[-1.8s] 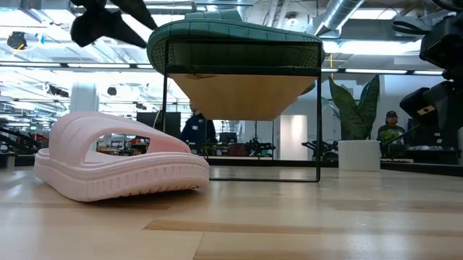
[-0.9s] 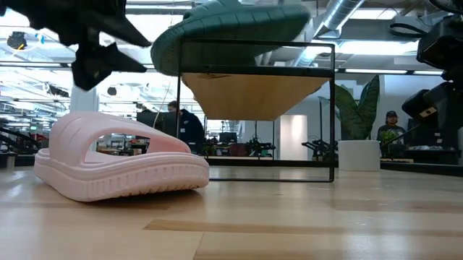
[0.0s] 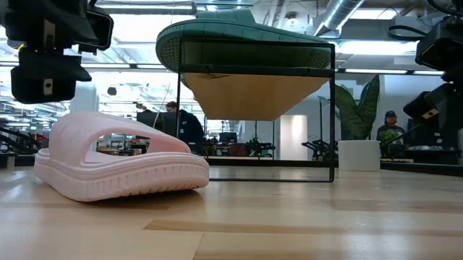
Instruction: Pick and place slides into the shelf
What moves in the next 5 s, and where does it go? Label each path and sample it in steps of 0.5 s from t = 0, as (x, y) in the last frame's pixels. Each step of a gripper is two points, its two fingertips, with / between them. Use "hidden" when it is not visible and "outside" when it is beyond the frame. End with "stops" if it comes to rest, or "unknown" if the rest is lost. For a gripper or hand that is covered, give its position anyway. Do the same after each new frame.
pink slide sandal: (121, 157) (120, 157) (120, 156) (118, 123) (113, 70) (109, 16) hidden (165, 1) (228, 22) hidden hidden
robot's left gripper: (87, 76)/(91, 45) (84, 111)/(88, 76) (100, 137)/(105, 106) (107, 118)/(107, 117) (90, 62)/(90, 62) outside outside outside (216, 7)/(216, 7) (236, 37)/(236, 37) (246, 61)/(246, 61)
robot's right gripper: outside/(447, 130) outside/(447, 131) outside/(447, 131) outside/(447, 131) outside/(448, 132) outside/(451, 137) outside/(450, 137) (461, 129)/(440, 137) (416, 125)/(405, 132) (391, 126)/(388, 134) (391, 126)/(388, 134)

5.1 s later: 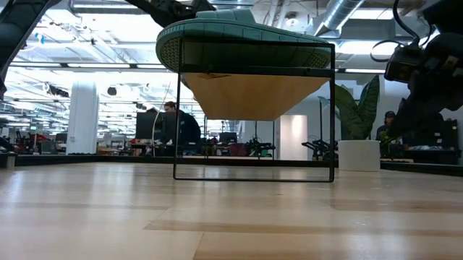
robot's left gripper: (246, 62)/(246, 62) (254, 70)/(254, 70) (254, 78)/(254, 78) (257, 85)/(257, 85) (260, 83)/(260, 83) (258, 87)/(262, 83) (251, 93)/(263, 82) (228, 78)/(241, 68) (217, 28)/(230, 18) (238, 13)/outside (218, 10)/outside
robot's right gripper: (392, 127)/(388, 134) (393, 127)/(390, 135) (396, 127)/(392, 135) (400, 127)/(395, 136) (406, 128)/(400, 137) (409, 131)/(403, 140) (415, 134)/(408, 143) (418, 138)/(411, 146) (411, 130)/(402, 137) (408, 129)/(397, 135) (407, 127)/(395, 133)

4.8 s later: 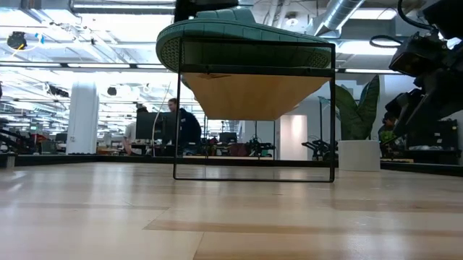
robot's left gripper: (234, 3)/outside (210, 6)/outside (190, 22)/outside (190, 31)/(194, 2) (189, 27)/outside (171, 20)/outside (156, 0)/outside (83, 49)/(79, 18) (78, 100)/(77, 73) (73, 121)/(71, 94) (76, 125)/(75, 100)
robot's right gripper: (407, 127)/(395, 133) (403, 123)/(392, 129) (401, 119)/(390, 126) (401, 119)/(390, 125) (401, 119)/(389, 125) (412, 107)/(397, 115) (415, 107)/(400, 115) (415, 107)/(400, 115) (415, 107)/(400, 115) (410, 98)/(396, 107) (431, 80)/(413, 93)

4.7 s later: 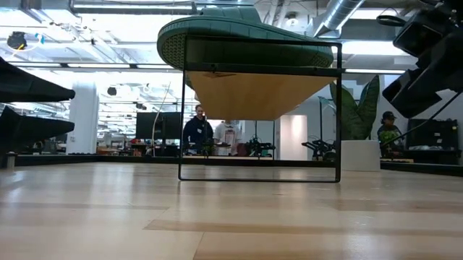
robot's left gripper: (73, 121)/(72, 94) (76, 125)/(75, 100) (76, 127)/(74, 101) (69, 117)/(64, 82) (80, 135)/(77, 102) (55, 149)/(30, 122) (18, 98)/outside (16, 124)/outside (10, 127)/outside outside outside
robot's right gripper: (409, 93)/(394, 104) (440, 69)/(421, 84) (427, 58)/(417, 78) (431, 62)/(420, 81) (431, 62)/(420, 81) (431, 61)/(420, 80) (411, 60)/(401, 76) (415, 99)/(407, 111) (414, 113)/(407, 125) (416, 125)/(408, 135) (416, 126)/(408, 136)

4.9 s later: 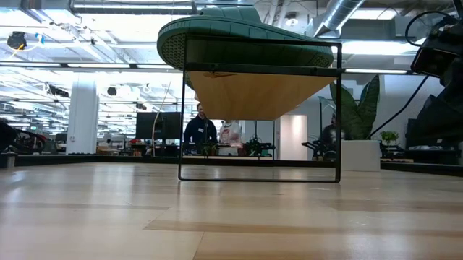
robot's left gripper: outside outside outside (1, 73)/outside outside outside outside outside outside outside outside
robot's right gripper: (416, 126)/(408, 136) (415, 125)/(408, 135) outside/(406, 1) outside outside outside outside outside outside (218, 2)/(228, 16) (220, 14)/(231, 26)

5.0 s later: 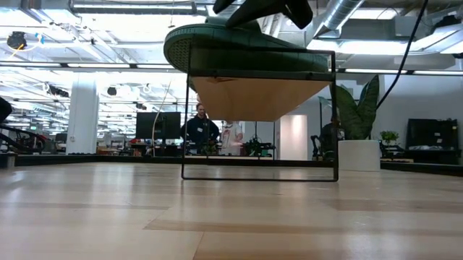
robot's left gripper: outside outside outside outside outside outside outside outside outside (13, 56)/outside (39, 44)/outside
robot's right gripper: (220, 14)/(231, 26) (221, 13)/(231, 25) (221, 1)/(232, 14) outside outside outside (294, 23)/(303, 23) (289, 34)/(296, 33) outside outside/(316, 1) (303, 25)/(307, 32)

